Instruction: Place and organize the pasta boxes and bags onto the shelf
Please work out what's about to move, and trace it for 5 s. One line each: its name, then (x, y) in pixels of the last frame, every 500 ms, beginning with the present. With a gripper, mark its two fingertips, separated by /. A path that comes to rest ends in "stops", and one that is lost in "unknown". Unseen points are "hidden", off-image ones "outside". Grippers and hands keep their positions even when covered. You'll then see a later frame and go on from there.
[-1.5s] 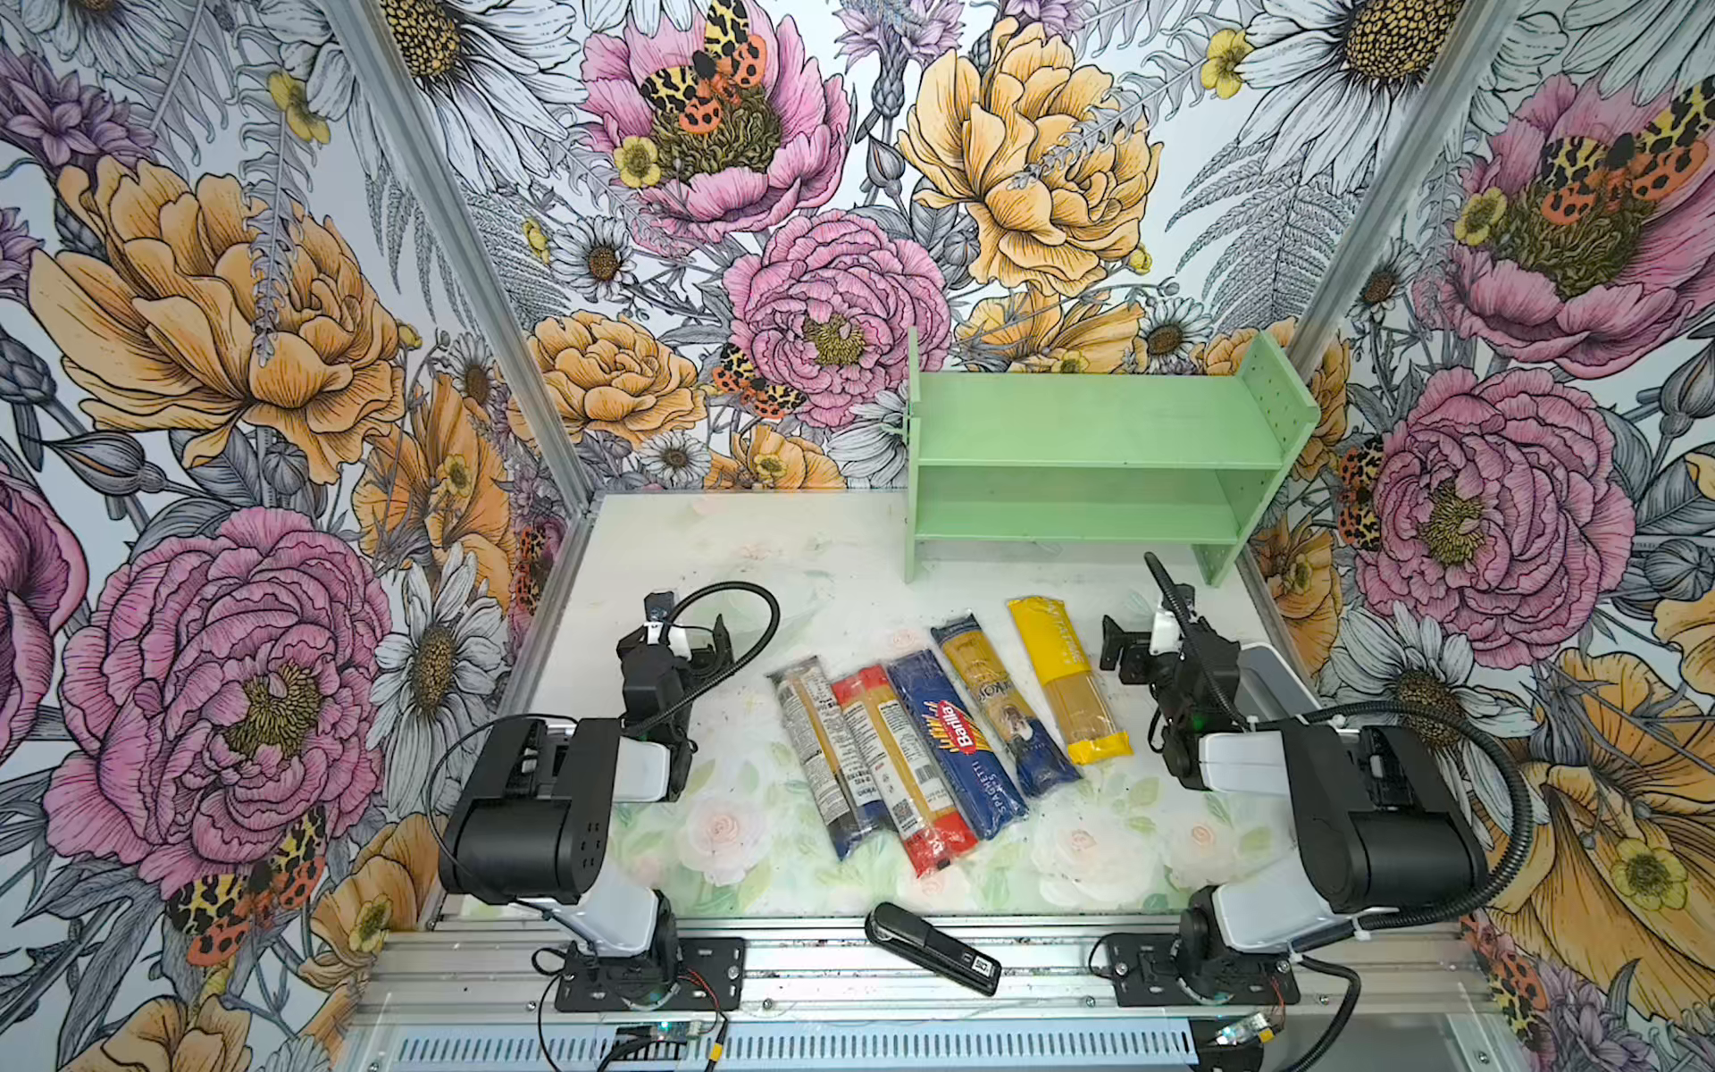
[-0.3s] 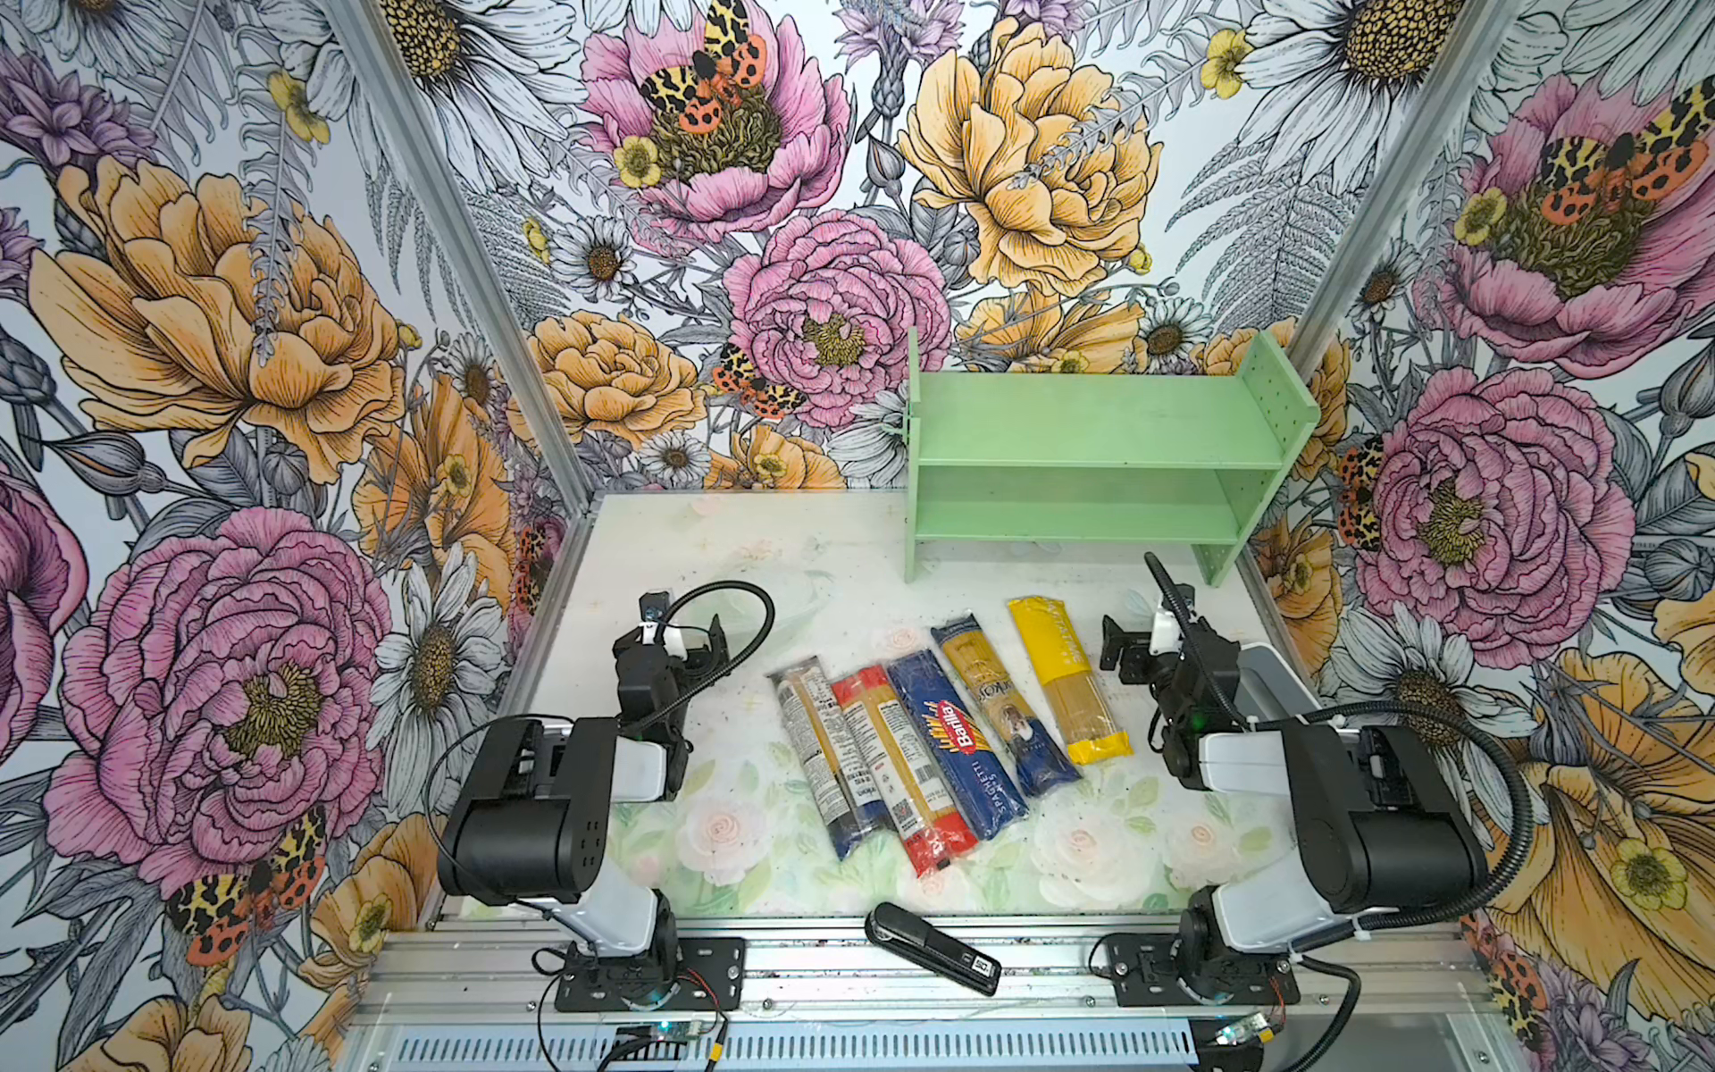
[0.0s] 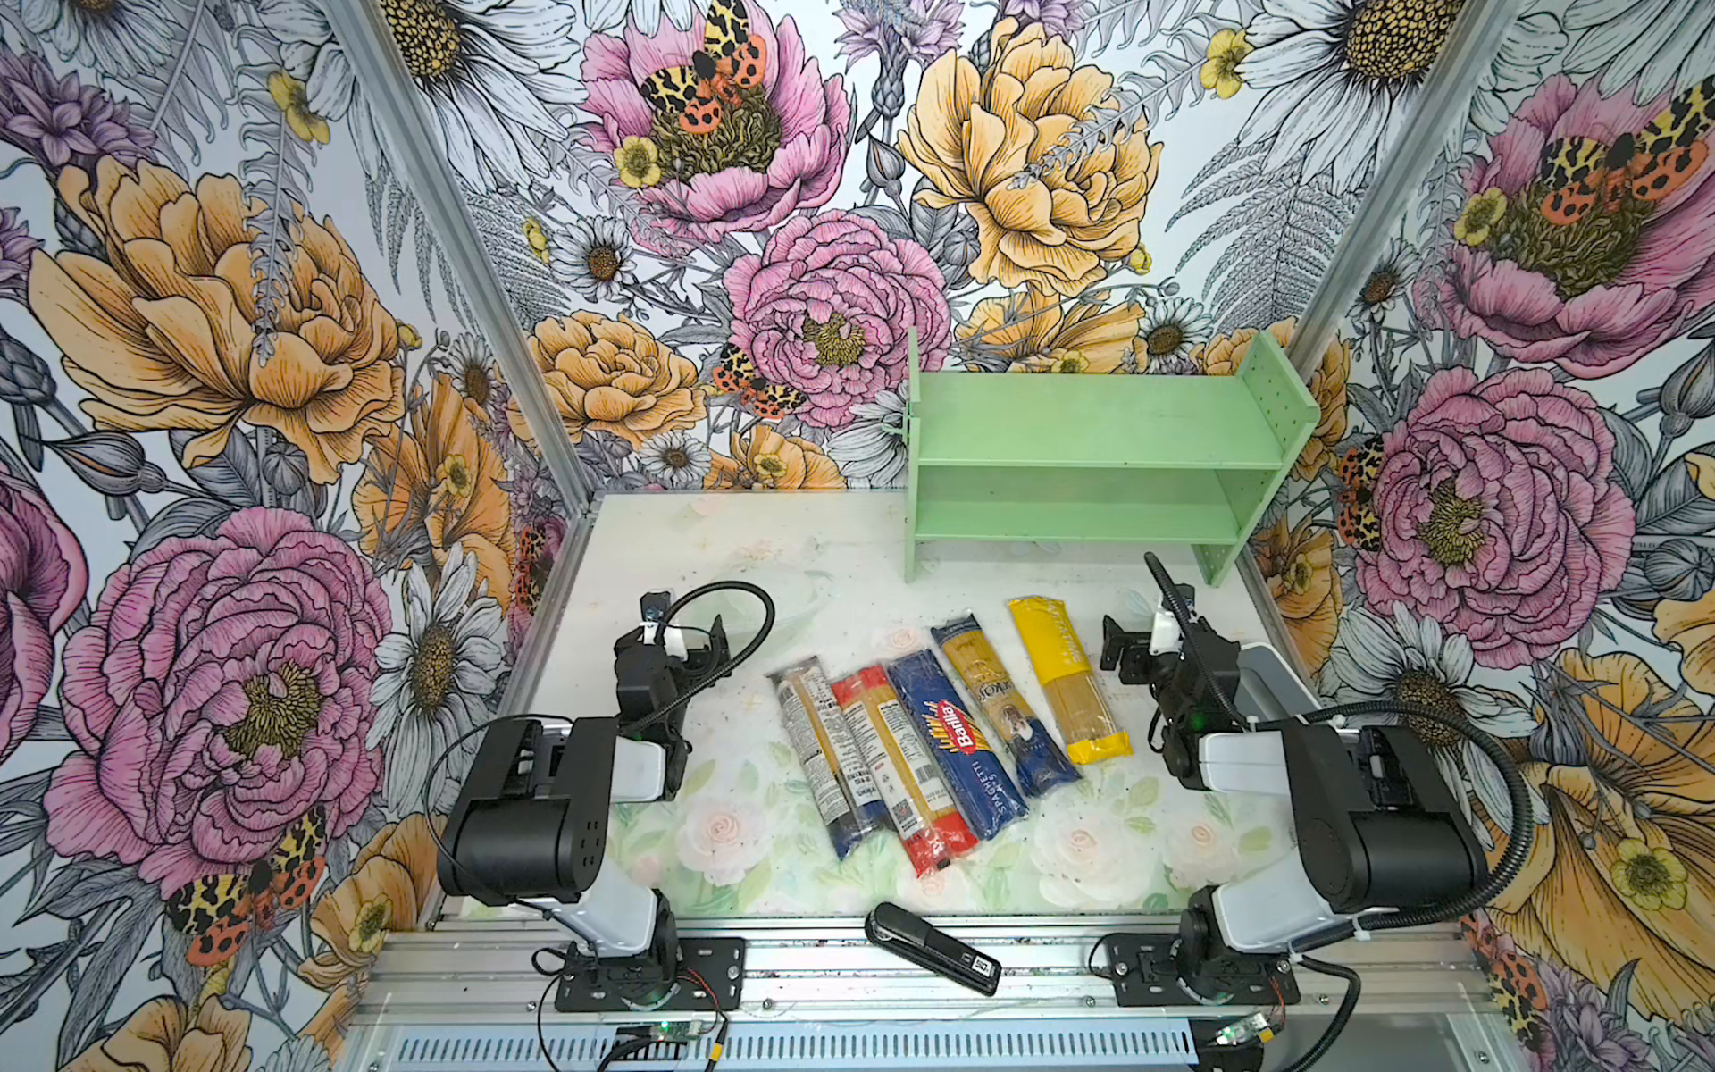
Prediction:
robot's left gripper: (653, 623)/(719, 619) (656, 622)/(725, 620) (700, 572)/(773, 579) (731, 642)/(795, 630) (717, 681)/(774, 659) (717, 699)/(770, 674) (715, 703)/(769, 677) stops
robot's right gripper: (1107, 619)/(1173, 620) (1113, 619)/(1178, 621) (1079, 590)/(1143, 583) (995, 645)/(1045, 630) (889, 736)/(939, 706) (827, 784)/(880, 748) (819, 803)/(875, 769) (808, 808)/(867, 775) (815, 803)/(865, 773) (826, 794)/(855, 778) (835, 785)/(860, 772)

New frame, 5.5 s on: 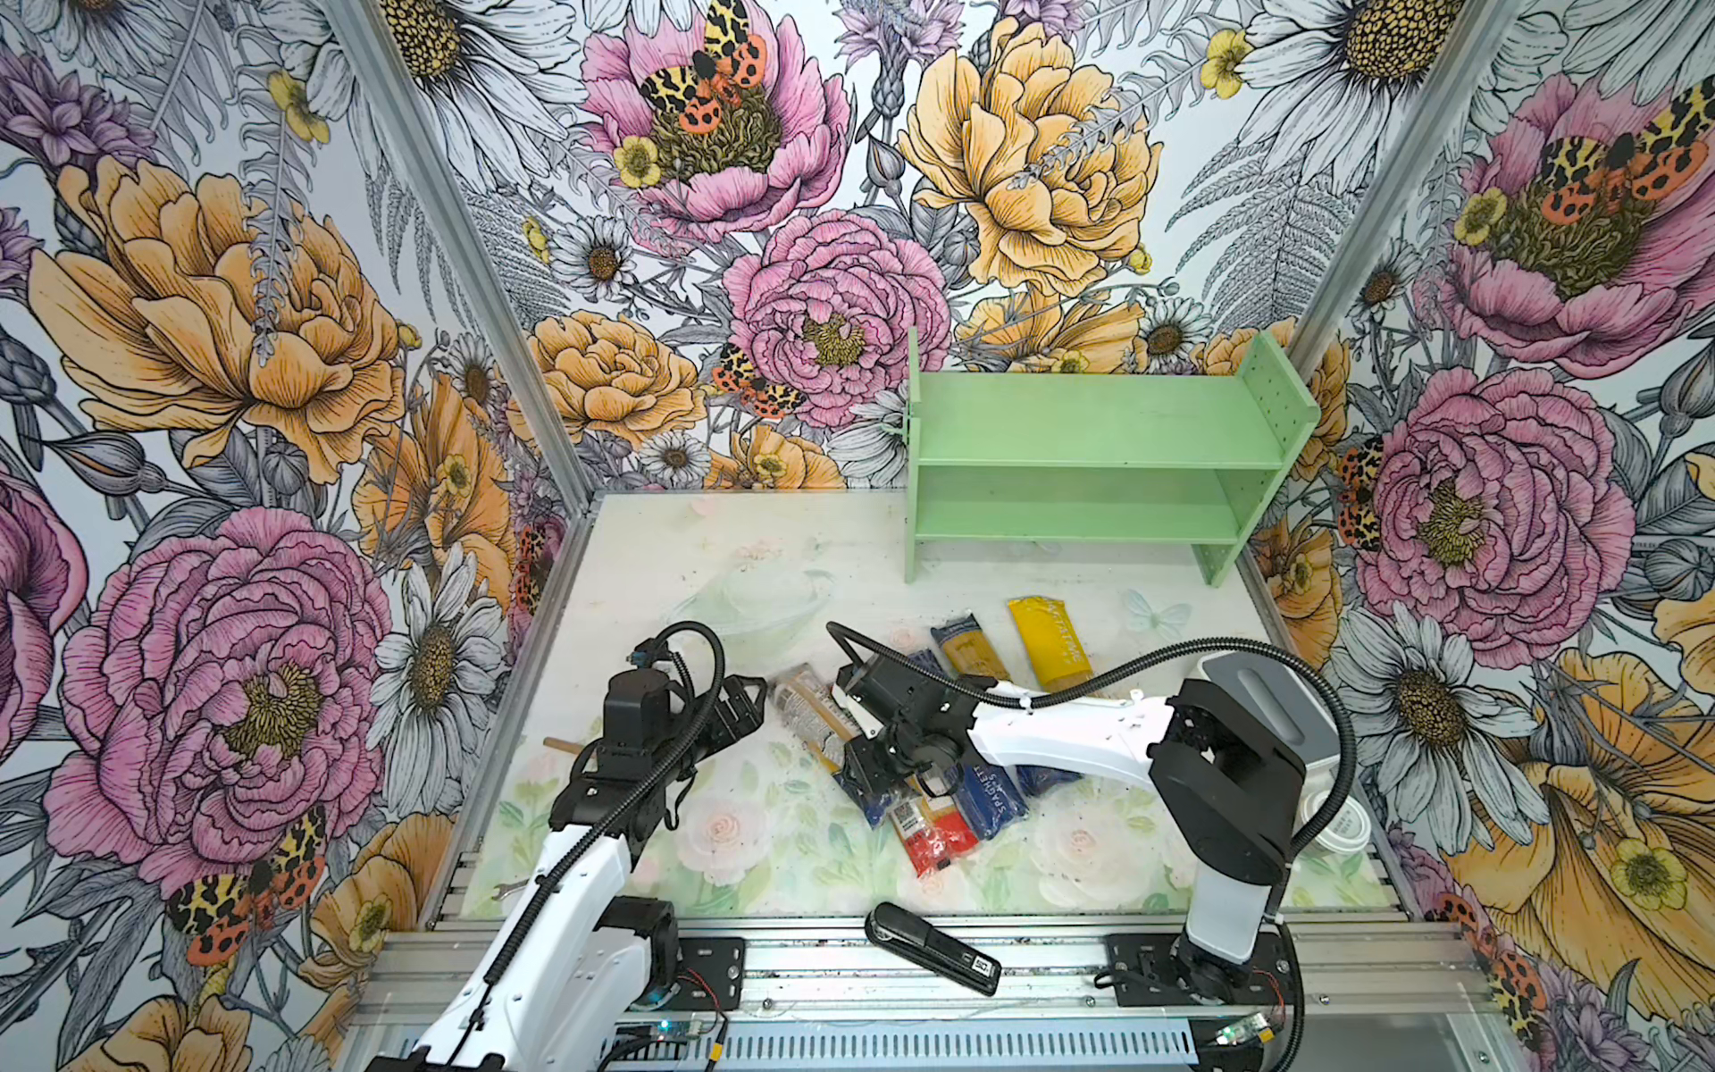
clear and blue spaghetti bag: (841, 742) (866, 718) (919, 690) (982, 662) (1028, 590) (1038, 495) (1038, 419) (1016, 377) (996, 374) (991, 381) (988, 385)
robot's left gripper: (712, 713)/(763, 684) (713, 712)/(764, 683) (717, 706)/(767, 678) (731, 706)/(782, 679) (737, 694)/(788, 668) stops
robot's right gripper: (847, 775)/(869, 764) (881, 749)/(902, 739) (932, 723)/(954, 714) (995, 690)/(1019, 685) (1035, 635)/(1059, 635) (1037, 531)/(1061, 534) (1034, 456)/(1059, 460) (1007, 417)/(1031, 421) (990, 414)/(1014, 417) (979, 414)/(1002, 416) (977, 419)/(999, 421)

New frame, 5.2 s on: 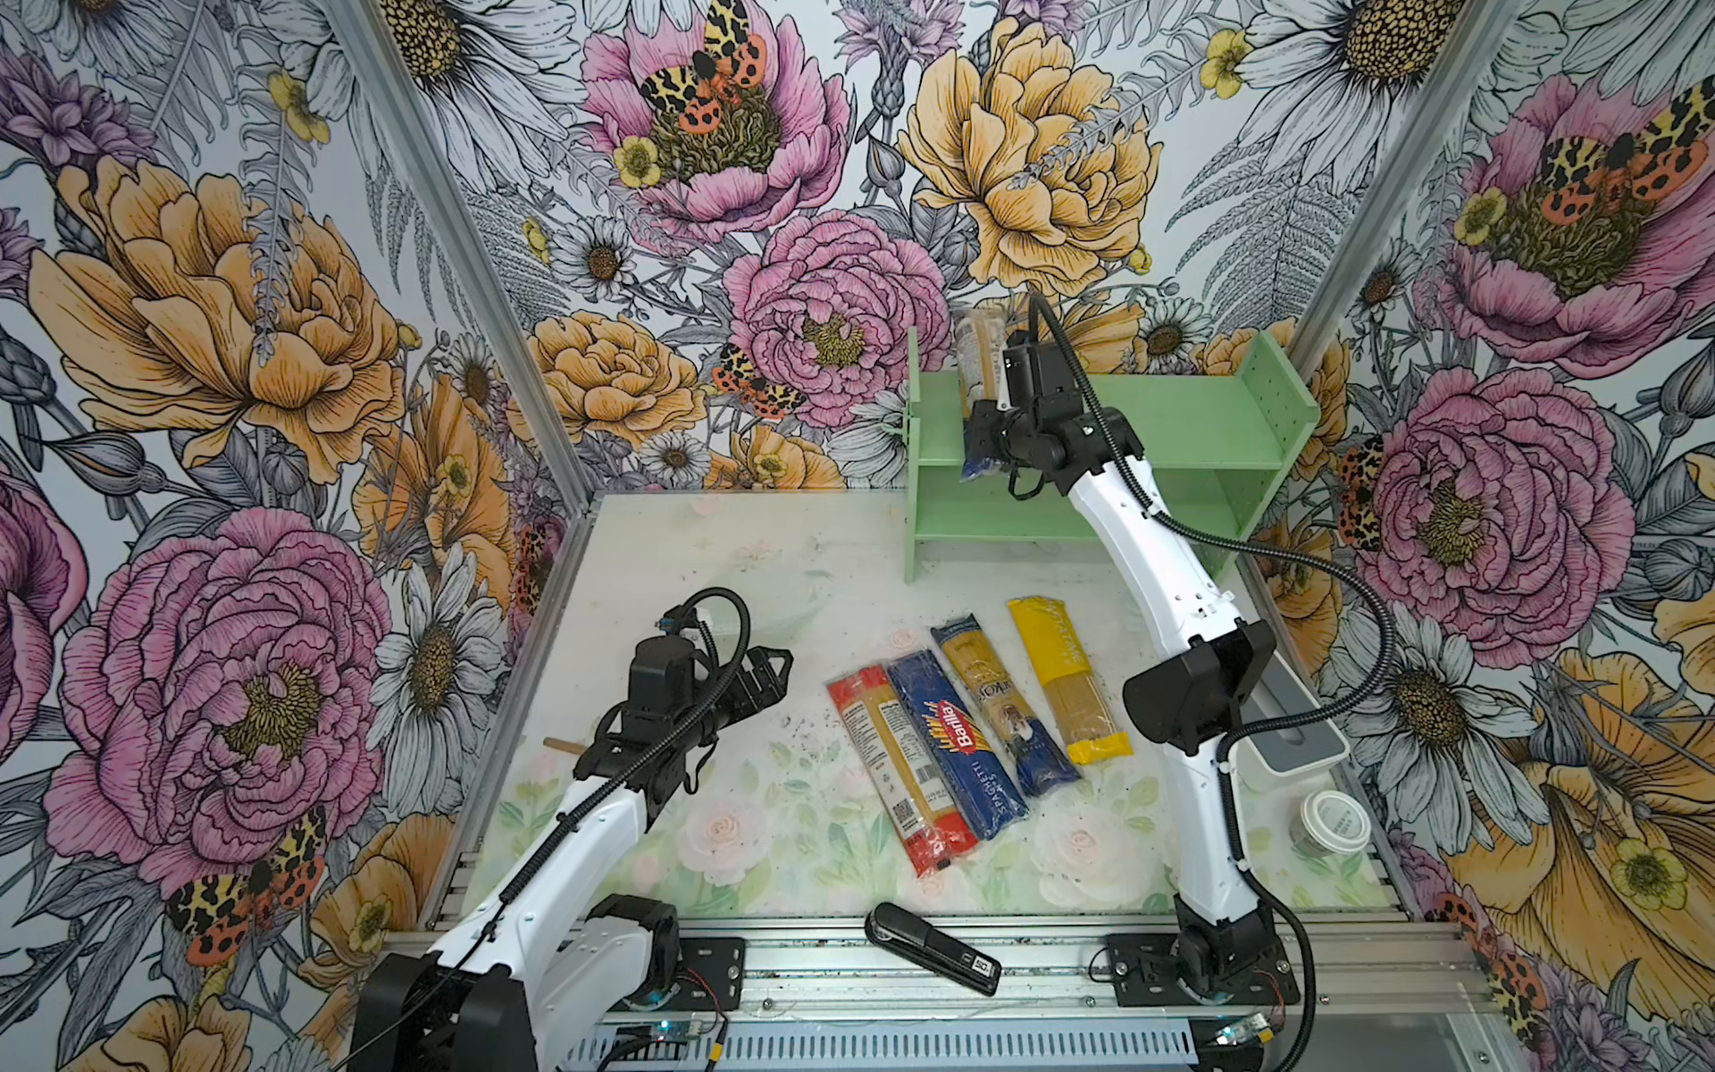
robot's right gripper: (975, 422)/(998, 424) (977, 417)/(999, 419) (978, 415)/(1000, 418) (973, 414)/(1003, 419) (965, 401)/(1009, 410) (967, 410)/(1020, 414) (980, 436)/(1041, 429) (954, 605)/(1010, 575) (909, 763)/(963, 720) (891, 803)/(948, 762) (879, 812)/(935, 776)

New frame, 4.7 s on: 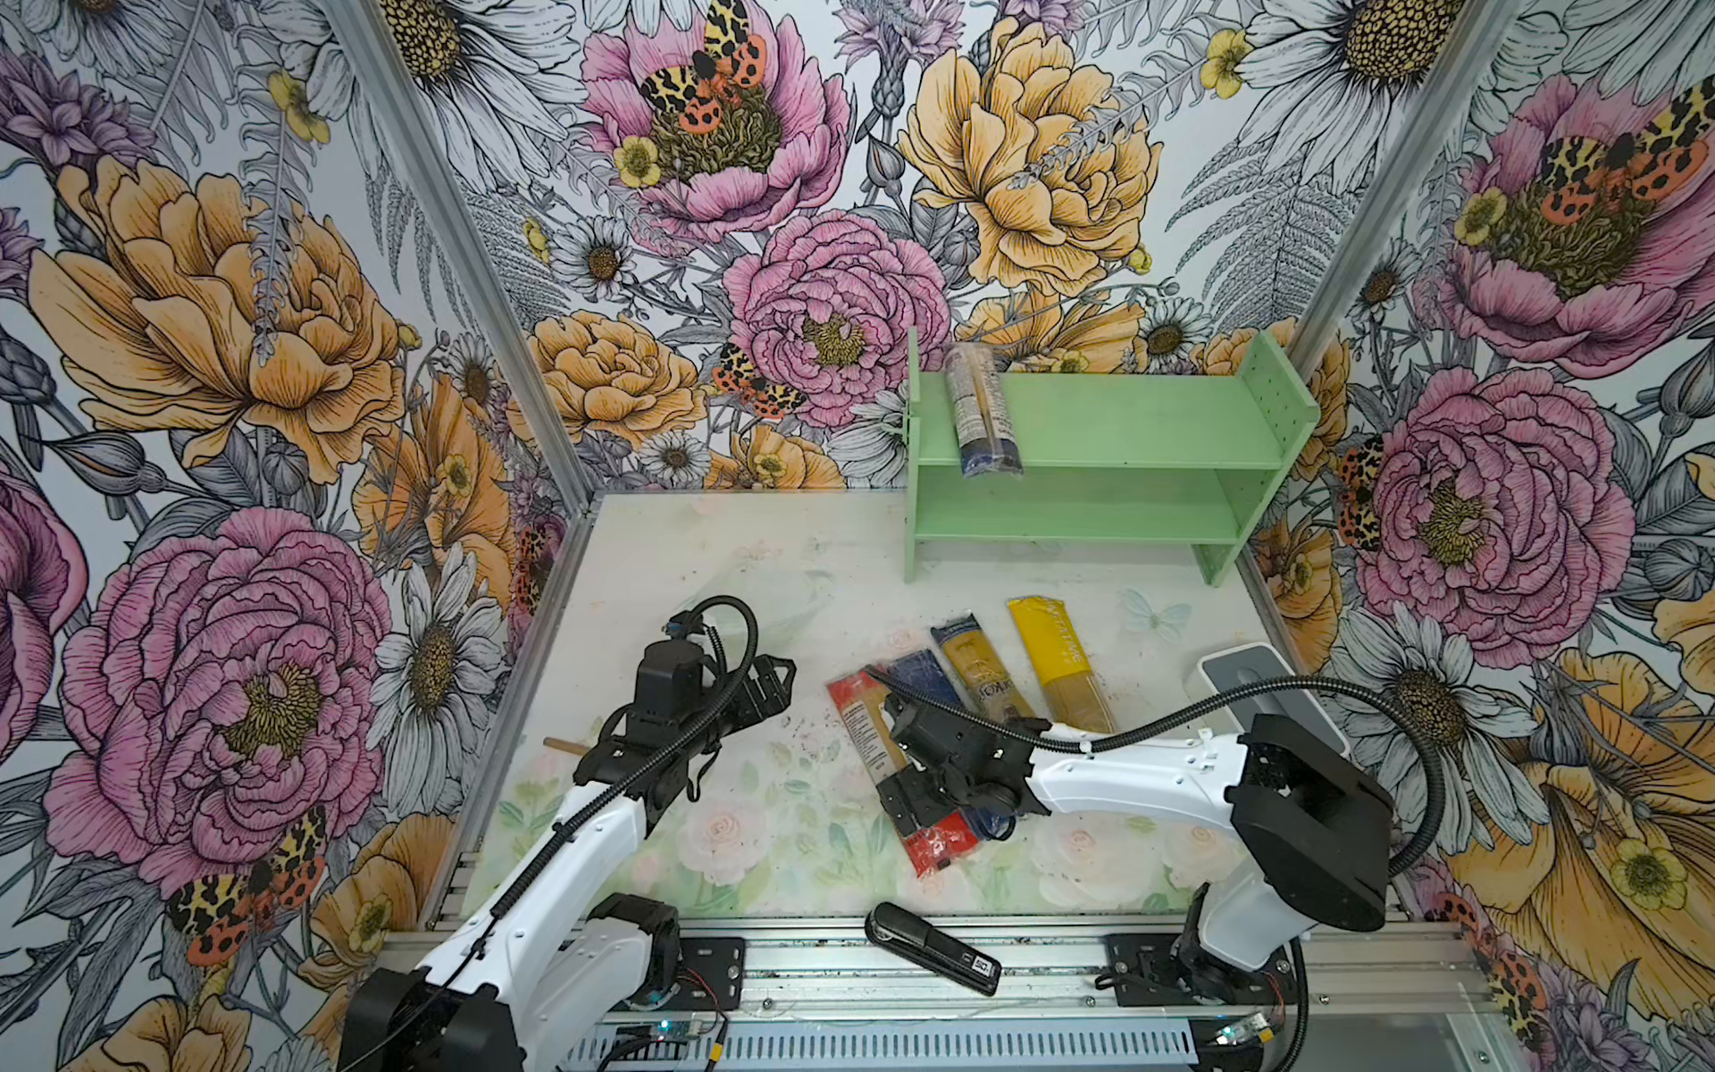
red spaghetti bag: (903, 766) (903, 766) (889, 762) (889, 759) (908, 754) (919, 721) (951, 696) (1019, 677) (1077, 655) (1116, 611) (1144, 560)
robot's right gripper: (886, 805)/(942, 768) (881, 807)/(935, 774) (872, 787)/(914, 765) (878, 780)/(904, 767) (906, 775)/(927, 765) (914, 738)/(931, 731) (942, 714)/(960, 709) (1016, 685)/(1037, 684) (1075, 672)/(1097, 674) (1116, 624)/(1139, 627) (1134, 575)/(1158, 579)

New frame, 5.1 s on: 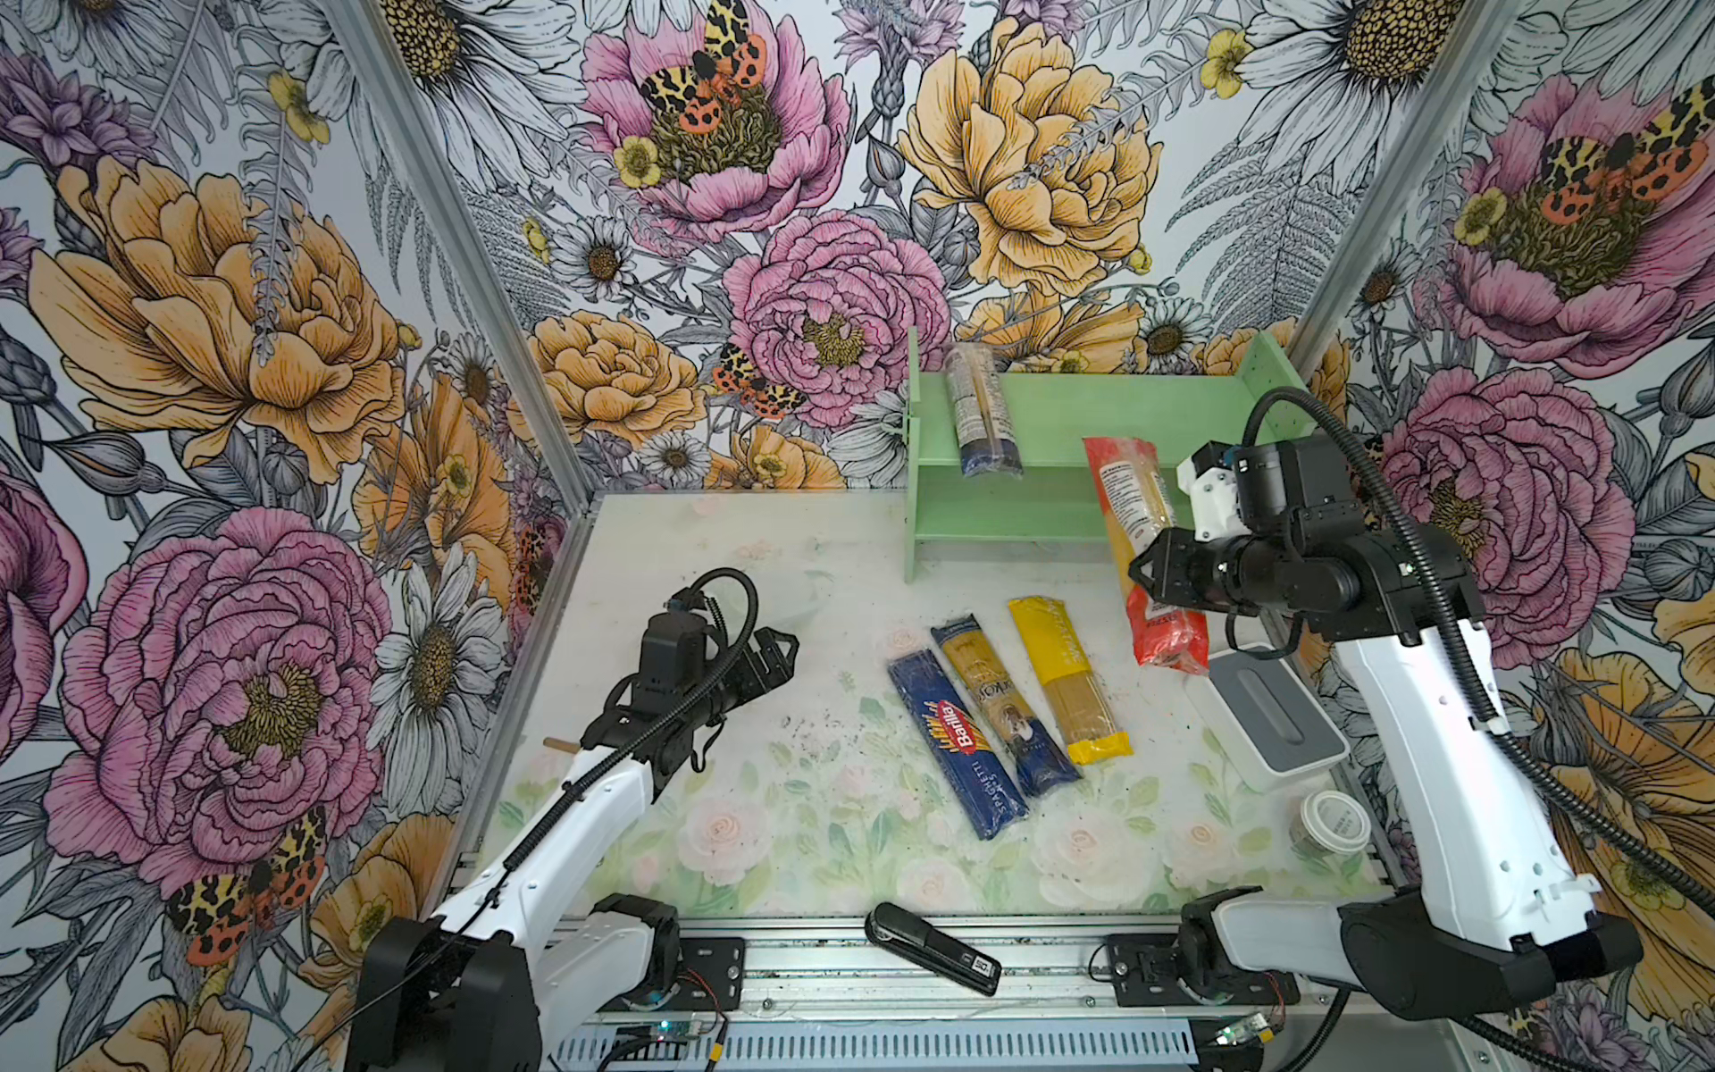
red spaghetti bag: (1147, 552) (1171, 494) (1171, 427) (1152, 399) (1137, 390) (1115, 393) (1104, 389) stops
robot's left gripper: (744, 669)/(796, 642) (744, 669)/(796, 642) (743, 673)/(795, 645) (741, 671)/(794, 644) (741, 672)/(794, 644) (740, 671)/(793, 643) (747, 664)/(797, 639) (761, 665)/(809, 642) (772, 666)/(818, 645) stops
robot's right gripper: (1137, 568)/(1161, 572) (1158, 515)/(1183, 519) (1163, 448)/(1187, 452) (1141, 423)/(1164, 425) (1128, 411)/(1150, 412) (1106, 409)/(1128, 411) (1097, 407)/(1117, 409) stops

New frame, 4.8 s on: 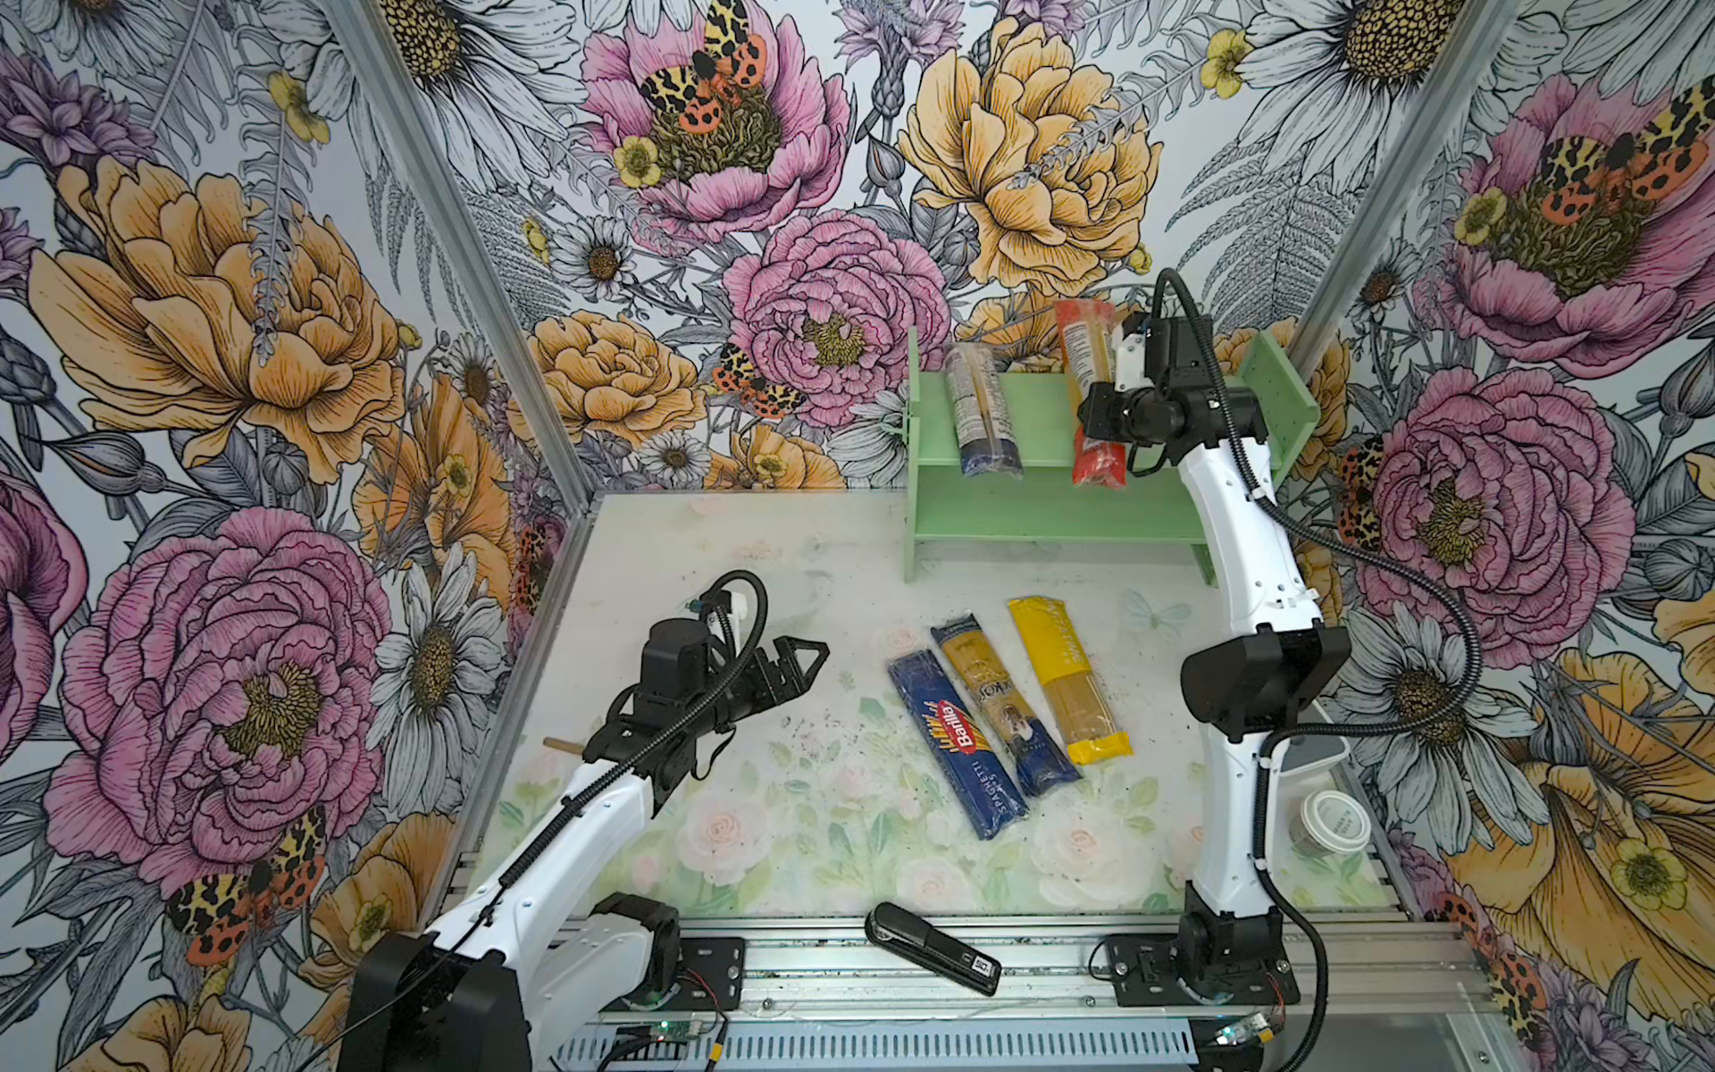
robot's right gripper: (1085, 409)/(1104, 411) (1084, 409)/(1104, 411) (1085, 409)/(1105, 411) (1083, 411)/(1107, 414) (1081, 411)/(1110, 414) (1079, 413)/(1110, 416) (1077, 414)/(1113, 417) (1071, 416)/(1117, 418) (1063, 419)/(1124, 419) (1072, 410)/(1142, 407) (1087, 421)/(1160, 415)

